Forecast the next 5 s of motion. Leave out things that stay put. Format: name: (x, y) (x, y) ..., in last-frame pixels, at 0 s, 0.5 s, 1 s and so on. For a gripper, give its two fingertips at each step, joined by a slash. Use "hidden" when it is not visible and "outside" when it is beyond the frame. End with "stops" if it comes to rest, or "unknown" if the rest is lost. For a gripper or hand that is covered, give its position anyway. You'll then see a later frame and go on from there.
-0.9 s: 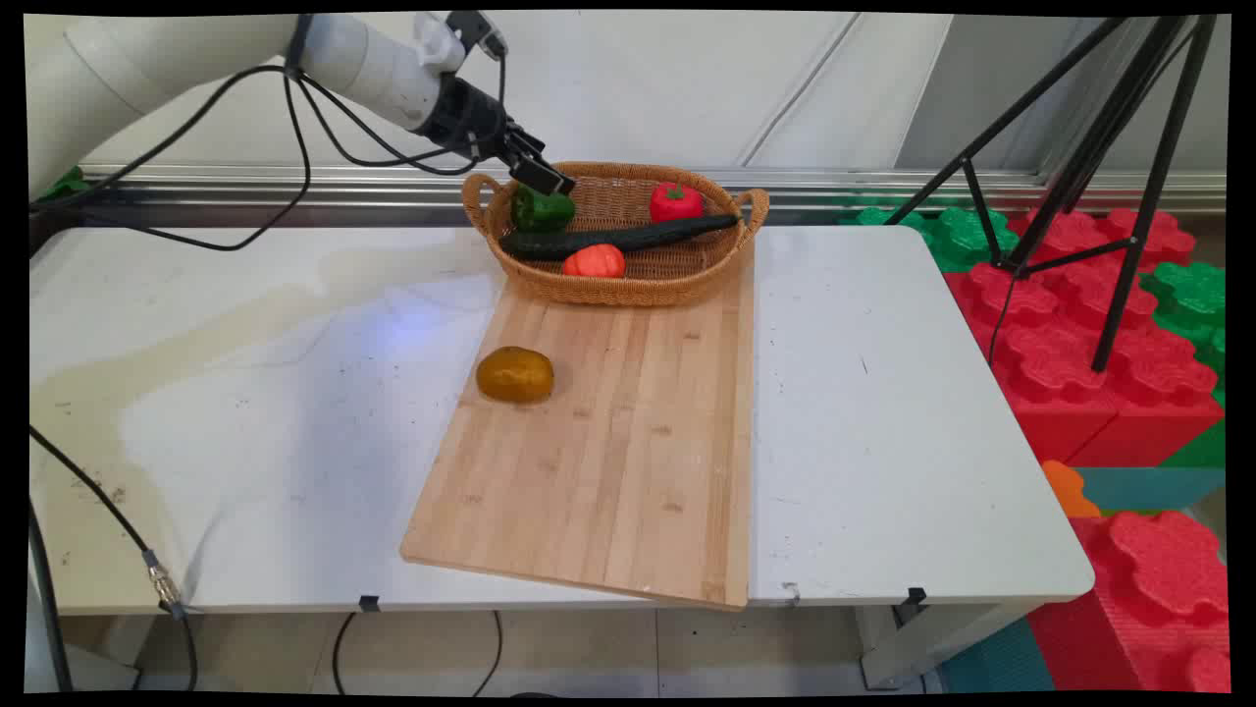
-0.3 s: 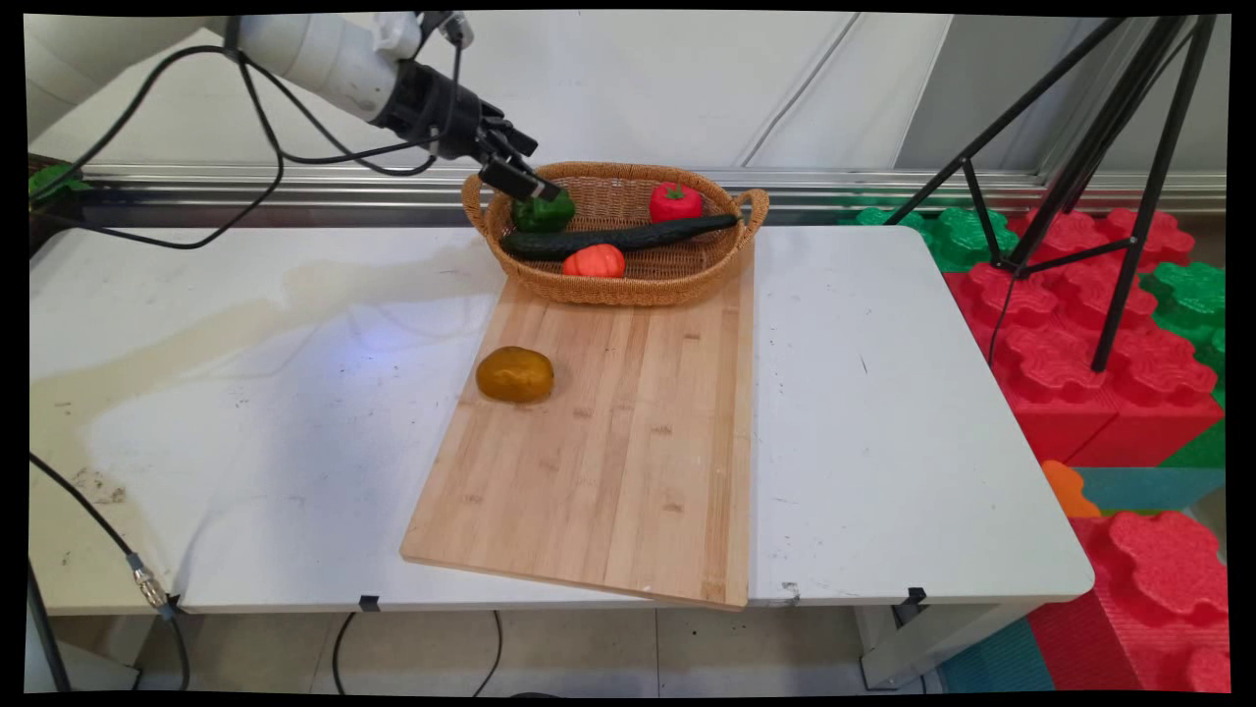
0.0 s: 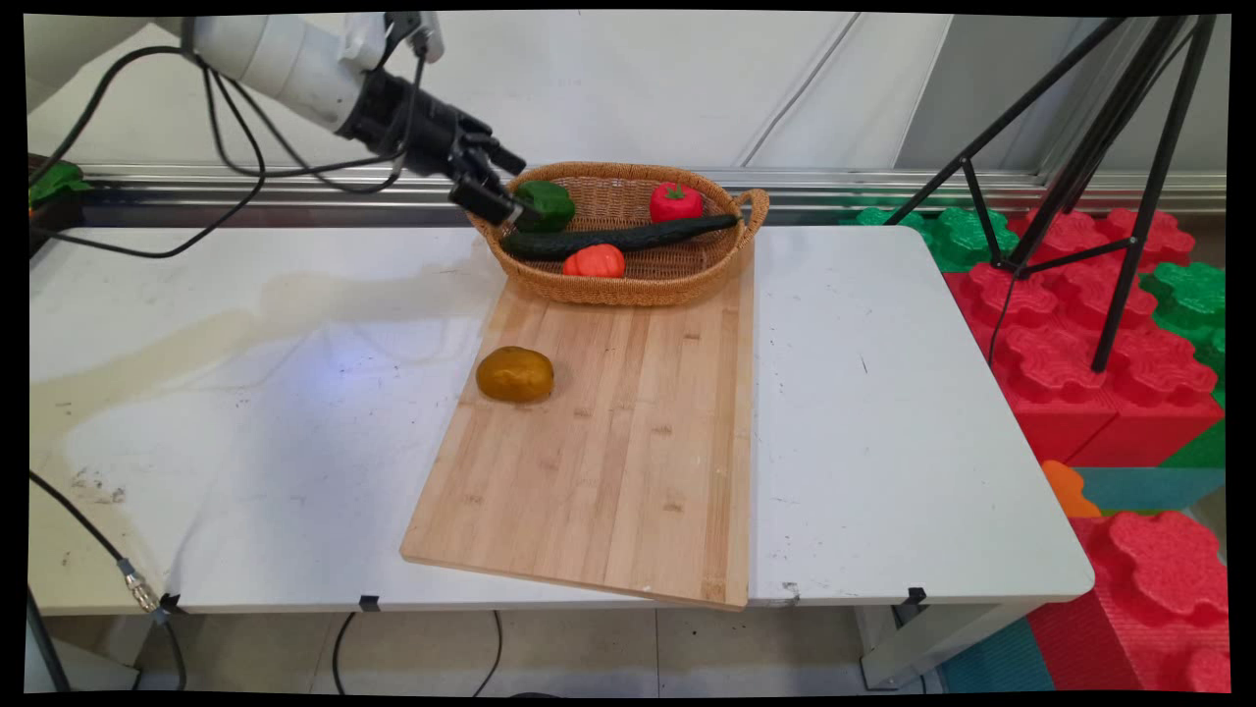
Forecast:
brown potato: (514, 375) (514, 375) (514, 375) (514, 375) (514, 375) (514, 375) (516, 372) (513, 354) (504, 308) (501, 240) (520, 181)
black robot gripper: (528, 218)/(522, 167) (509, 277)/(505, 218) (489, 330)/(493, 269) (494, 363)/(499, 301) (502, 394)/(508, 331) (518, 405)/(523, 351) (527, 401)/(529, 355) (525, 381)/(524, 336) (516, 335)/(512, 292) (514, 266)/(508, 223) (538, 202)/(528, 167)

